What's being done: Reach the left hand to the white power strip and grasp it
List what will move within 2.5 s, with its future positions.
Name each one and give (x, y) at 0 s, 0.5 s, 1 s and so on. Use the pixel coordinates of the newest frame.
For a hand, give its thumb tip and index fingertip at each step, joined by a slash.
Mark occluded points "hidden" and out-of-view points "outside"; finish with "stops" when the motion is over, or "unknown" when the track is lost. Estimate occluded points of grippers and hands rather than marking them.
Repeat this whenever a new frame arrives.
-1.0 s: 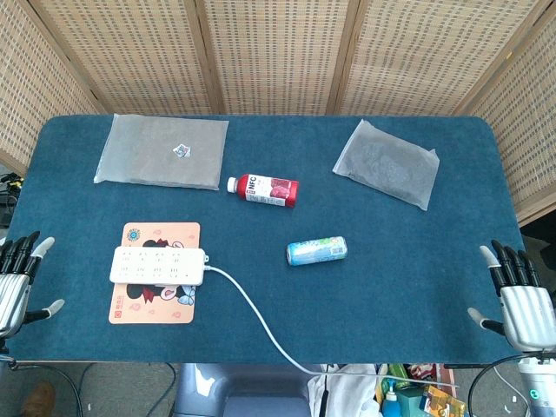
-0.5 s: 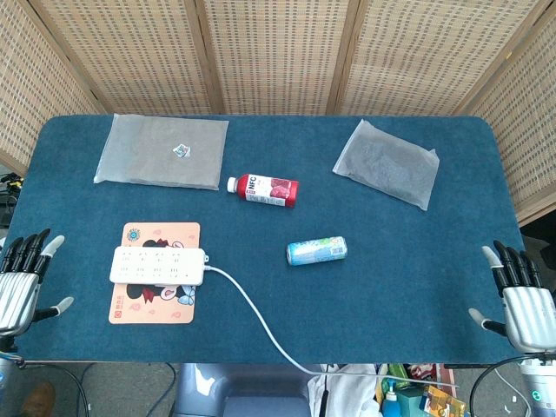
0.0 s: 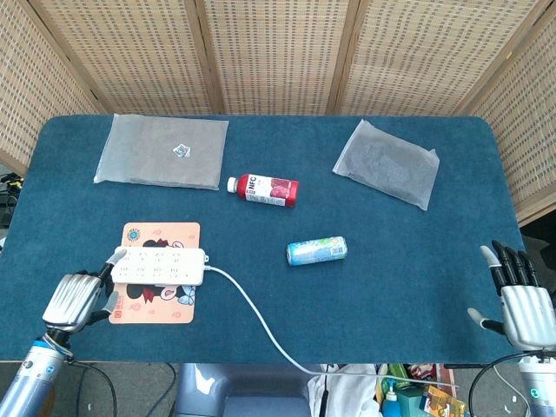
left robot hand: (116, 294)/(125, 250) (117, 288)/(136, 255) (151, 289)/(169, 260) (166, 289)/(183, 263) (174, 288)/(189, 264) (174, 287)/(190, 264)

